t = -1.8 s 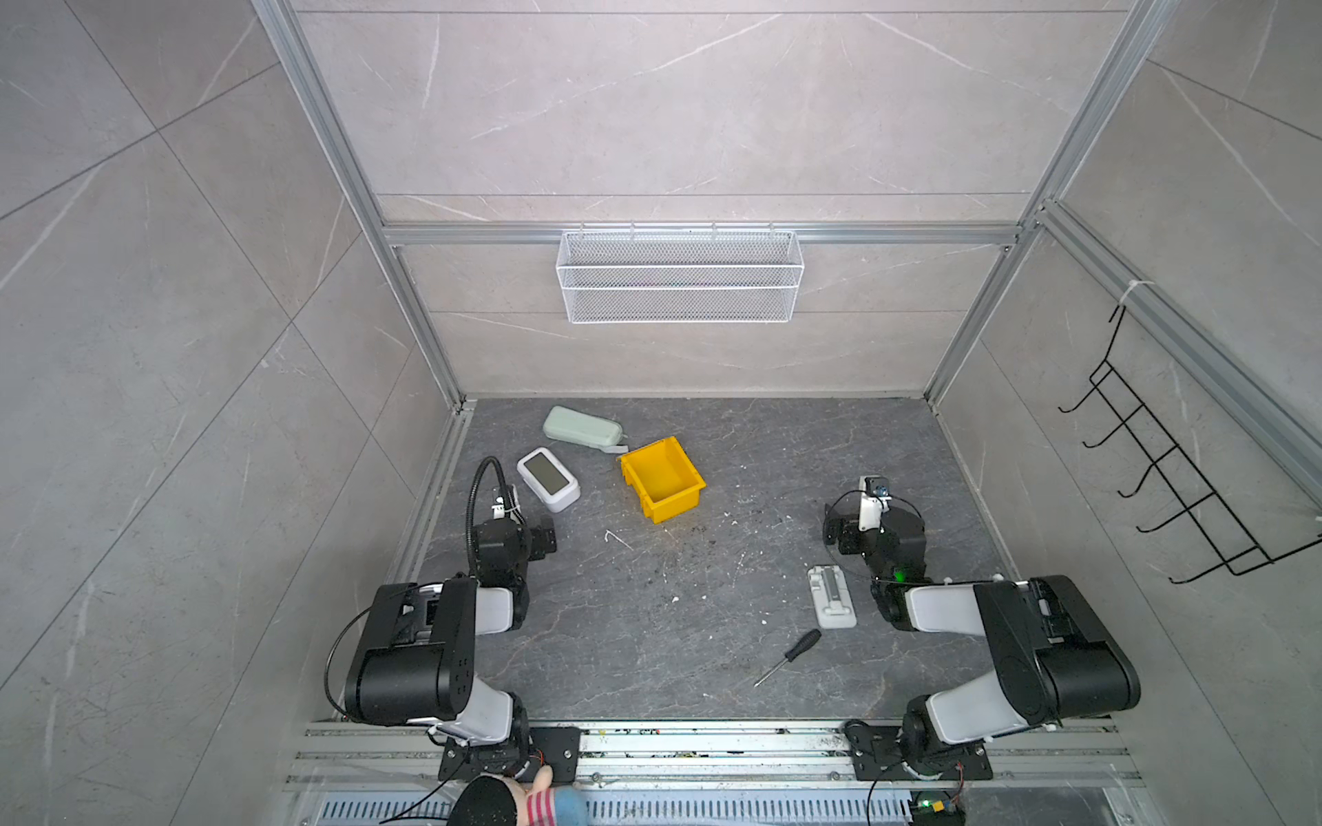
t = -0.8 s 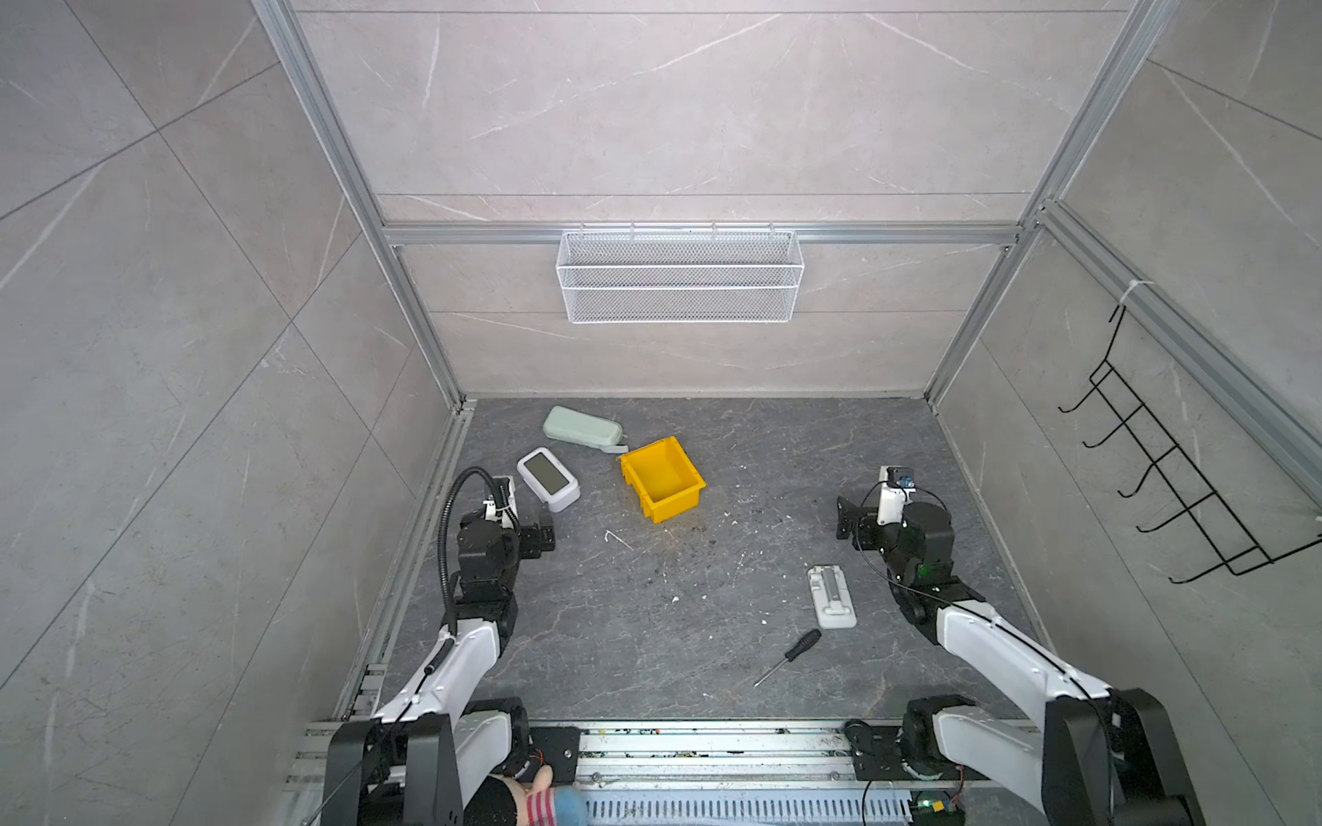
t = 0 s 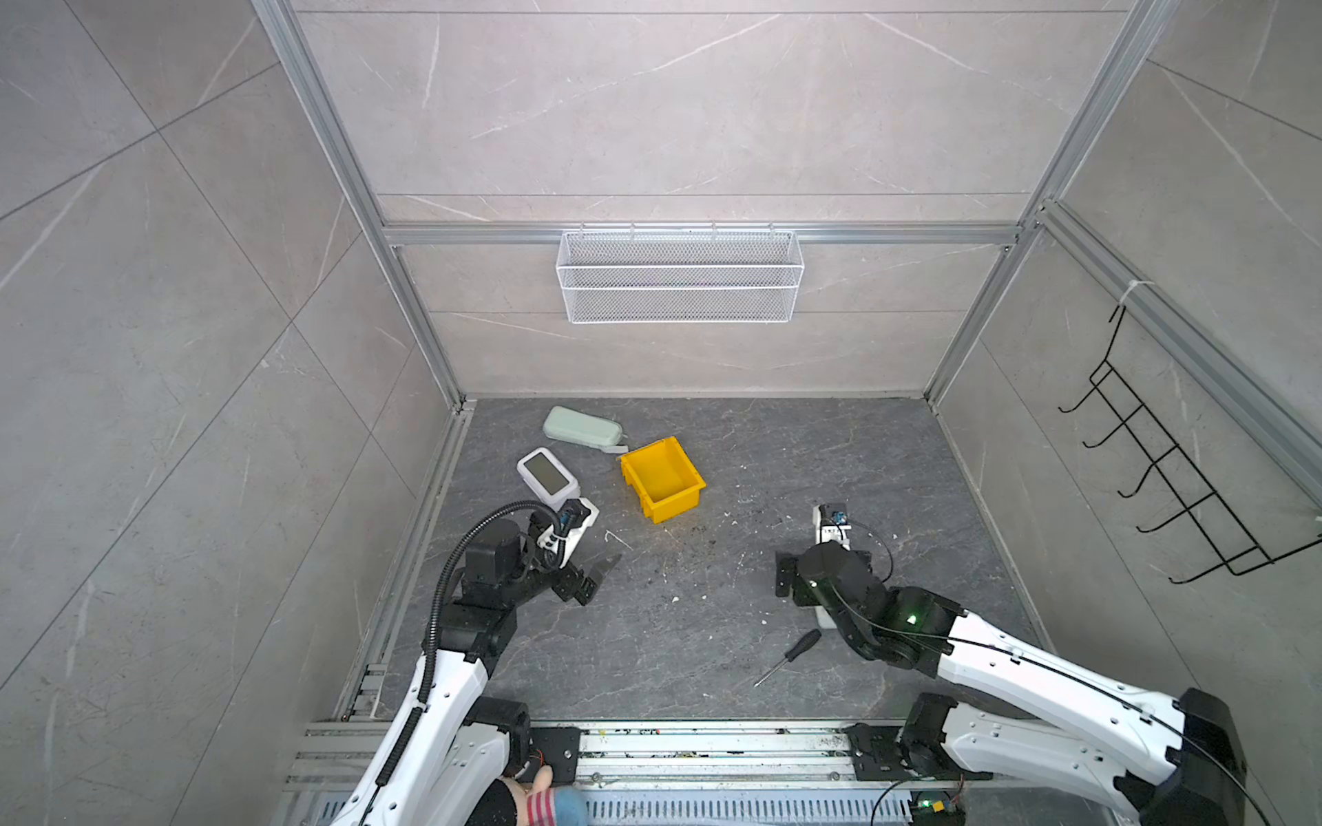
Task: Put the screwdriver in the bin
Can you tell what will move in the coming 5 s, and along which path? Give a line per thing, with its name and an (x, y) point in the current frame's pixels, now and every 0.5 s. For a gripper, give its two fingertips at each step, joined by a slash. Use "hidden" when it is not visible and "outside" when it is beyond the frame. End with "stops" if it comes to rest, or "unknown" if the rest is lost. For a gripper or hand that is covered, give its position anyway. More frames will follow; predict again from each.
black-handled screwdriver: (791, 655) (791, 655) (791, 655) (789, 656) (787, 657) (775, 629) (739, 570) (689, 520) (672, 513) (665, 509) (660, 507)
left gripper: (591, 601)/(614, 566) (612, 636)/(640, 607) (618, 655)/(652, 629) (615, 661)/(652, 634) (612, 665)/(649, 639) (615, 661)/(651, 631) (627, 629)/(657, 593) (645, 580)/(669, 542) (653, 558)/(672, 529) (658, 542)/(670, 523) (662, 529)/(666, 521)
right gripper: (779, 593)/(779, 568) (785, 638)/(780, 611) (788, 658)/(780, 629) (794, 655)/(783, 641) (796, 654)/(785, 650) (782, 625)/(771, 622) (744, 568)/(731, 565) (691, 518)/(678, 509) (672, 508)/(661, 496) (663, 503)/(654, 490) (662, 511)/(647, 489)

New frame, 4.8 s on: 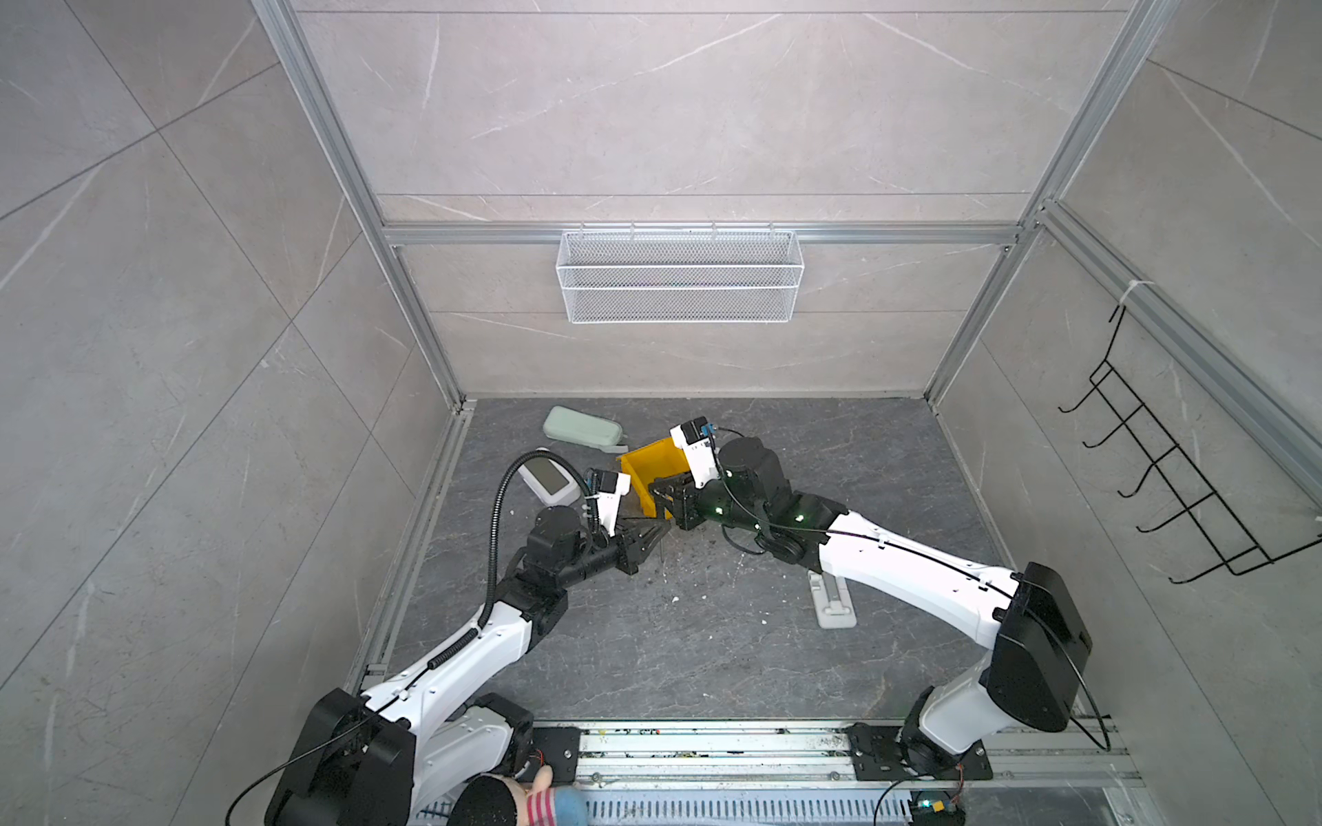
black-handled screwdriver: (663, 508) (653, 498) (646, 478) (649, 460) hidden hidden hidden (669, 473) stops
left gripper: (663, 531)/(667, 522) (656, 520)/(660, 512) (650, 497)/(655, 490) (655, 471)/(659, 465) (665, 471)/(669, 465) (667, 473)/(673, 465) (678, 464)/(686, 451) (682, 464)/(691, 445) (660, 498)/(662, 471) (615, 517)/(616, 495) (570, 537)/(570, 518)
right gripper: (661, 502)/(653, 489) (671, 524)/(650, 493) (689, 540)/(665, 502) (708, 551)/(680, 514) (727, 539)/(698, 504) (742, 533)/(713, 498) (752, 519)/(725, 484) (775, 503)/(755, 469) (835, 491)/(832, 460) (840, 518)/(838, 490) (845, 545)/(845, 520)

